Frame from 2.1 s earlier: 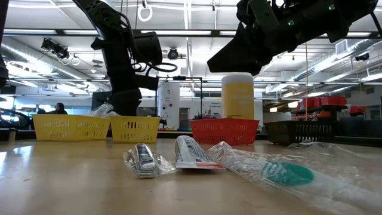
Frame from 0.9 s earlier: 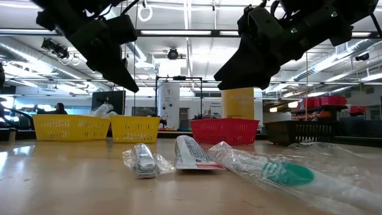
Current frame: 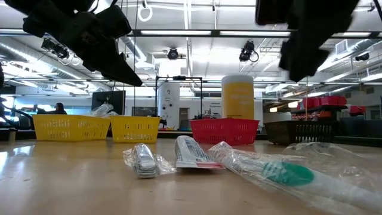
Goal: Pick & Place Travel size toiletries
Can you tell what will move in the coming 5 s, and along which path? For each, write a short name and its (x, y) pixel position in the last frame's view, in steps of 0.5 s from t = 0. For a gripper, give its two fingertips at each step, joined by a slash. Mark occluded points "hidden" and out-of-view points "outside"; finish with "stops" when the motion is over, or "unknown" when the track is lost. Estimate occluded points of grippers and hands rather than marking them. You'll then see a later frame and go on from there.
small white toothpaste tube: hidden hidden hidden hidden hidden hidden (300, 91) (286, 108) hidden hidden hidden
robot's left gripper: (141, 85)/(139, 81) (142, 85)/(141, 83) (142, 86)/(140, 84) (144, 84)/(143, 83) (145, 84)/(144, 83) (145, 84)/(144, 83) (144, 84)/(144, 83) (145, 84)/(144, 83) (144, 84)/(144, 83) (144, 84)/(144, 83) (146, 75)/(143, 72)
robot's right gripper: (299, 65)/(291, 84) outside outside outside outside outside (303, 97)/(307, 98) (284, 108)/(288, 107) (292, 129)/(298, 127) (267, 109)/(275, 109) (232, 76)/(238, 83)

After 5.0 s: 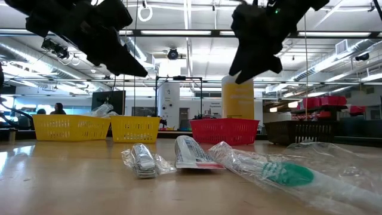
plastic-wrapped green and white toothbrush: (304, 178) (304, 178) (304, 178) (308, 178) (308, 175) (295, 170) (266, 141) (219, 84) (193, 48) (173, 41) (171, 43)
white toothpaste tube with red end: (195, 153) (195, 153) (195, 153) (195, 153) (190, 154) (180, 154) (176, 153) stops
robot's left gripper: (146, 75)/(143, 72) (148, 66)/(145, 61) (151, 59)/(147, 53) (150, 57)/(145, 52) (150, 57)/(145, 52) (149, 57)/(145, 52) (150, 57)/(145, 52) (154, 63)/(152, 59) (162, 48)/(161, 40) (167, 36)/(165, 24) (169, 22)/(168, 10)
robot's right gripper: (232, 76)/(238, 83) (227, 62)/(232, 81) (269, 80)/(283, 110) (283, 133)/(312, 166) (274, 163)/(298, 185) (257, 172)/(258, 173) (238, 126)/(238, 127) (216, 89)/(216, 89) (182, 38)/(183, 38) (167, 30)/(168, 31) (167, 30)/(168, 31)

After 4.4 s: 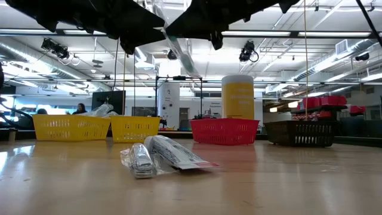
plastic-wrapped green and white toothbrush: (174, 41) (172, 42) (169, 44) (160, 47) (122, 56) (85, 87) (78, 101) (80, 106) (83, 110) (86, 114) (87, 115)
robot's left gripper: (167, 36)/(164, 23) (169, 23)/(168, 10) (169, 18)/(168, 16) (166, 36)/(166, 34) (133, 49)/(134, 48) (92, 77)/(94, 77) (82, 100)/(85, 100) (80, 101)/(86, 102) (87, 100)/(94, 101) (127, 84)/(130, 80) (132, 58)/(128, 51)
robot's right gripper: (169, 33)/(169, 34) (167, 30)/(168, 31) (166, 29)/(167, 31) (169, 41)/(174, 49) (175, 53)/(184, 62) (176, 55)/(185, 62) (175, 53)/(183, 60) (175, 53)/(183, 60) (174, 52)/(183, 60) (176, 56)/(184, 62) (175, 53)/(180, 63)

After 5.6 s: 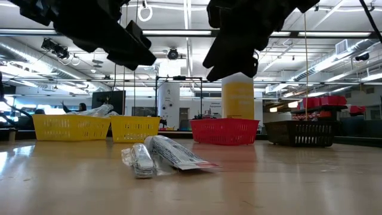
plastic-wrapped metal nail clipper: (143, 161) (143, 161) (141, 160) (129, 159) (130, 145) (134, 128) (139, 111) hidden hidden hidden hidden
robot's left gripper: (153, 60)/(138, 48) (157, 116)/(124, 119) (163, 161)/(135, 176) (145, 176)/(134, 180) (150, 133)/(146, 133) (157, 91)/(158, 91) (149, 106)/(151, 107) (145, 112)/(147, 112) (143, 129)/(146, 129) (144, 130)/(148, 131) (149, 108)/(153, 108)
robot's right gripper: (207, 68)/(210, 80) (211, 62)/(213, 73) (210, 56)/(212, 66) (210, 56)/(212, 67) (209, 56)/(211, 65) (208, 55)/(210, 64) (210, 65)/(209, 72) (215, 91)/(214, 97) (211, 86)/(209, 94) (202, 103)/(200, 109) (208, 113)/(203, 119)

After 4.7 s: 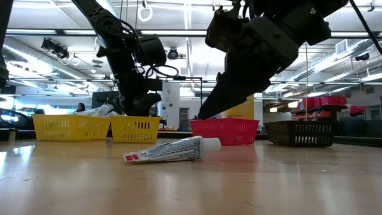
white toothpaste tube with red end: (174, 150) (174, 150) (174, 150) (174, 150) (174, 150) (174, 150) (175, 149) (200, 125) (234, 88) hidden hidden
robot's left gripper: (144, 129)/(148, 131) (151, 85)/(154, 83) (142, 73)/(143, 71) (139, 79)/(140, 77) (139, 78)/(140, 76) (140, 78)/(140, 76) (140, 78)/(140, 76) (139, 79)/(140, 76) (138, 73)/(139, 70) (138, 58)/(139, 54) (138, 59)/(138, 56)
robot's right gripper: (203, 113)/(201, 117) (208, 112)/(201, 117) (194, 136)/(186, 141) (194, 140)/(186, 143) (194, 140)/(186, 143) (200, 144)/(190, 144) (197, 163)/(190, 160) (202, 128)/(198, 128) (278, 86)/(277, 85) (302, 119)/(305, 118) (299, 126)/(307, 125)

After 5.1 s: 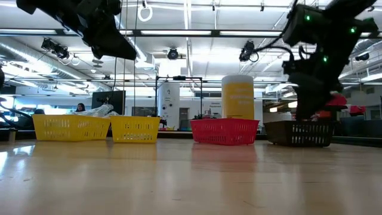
robot's left gripper: (136, 59)/(136, 55) (112, 39)/(112, 35) (107, 31)/(106, 27) (103, 39)/(101, 36) (97, 49)/(94, 46) (99, 49)/(95, 46) (97, 50)/(92, 46) stops
robot's right gripper: (298, 121)/(306, 120) (273, 69)/(273, 71) (283, 43)/(282, 44) (301, 31)/(300, 31) (301, 46)/(301, 46) (297, 58)/(297, 58) stops

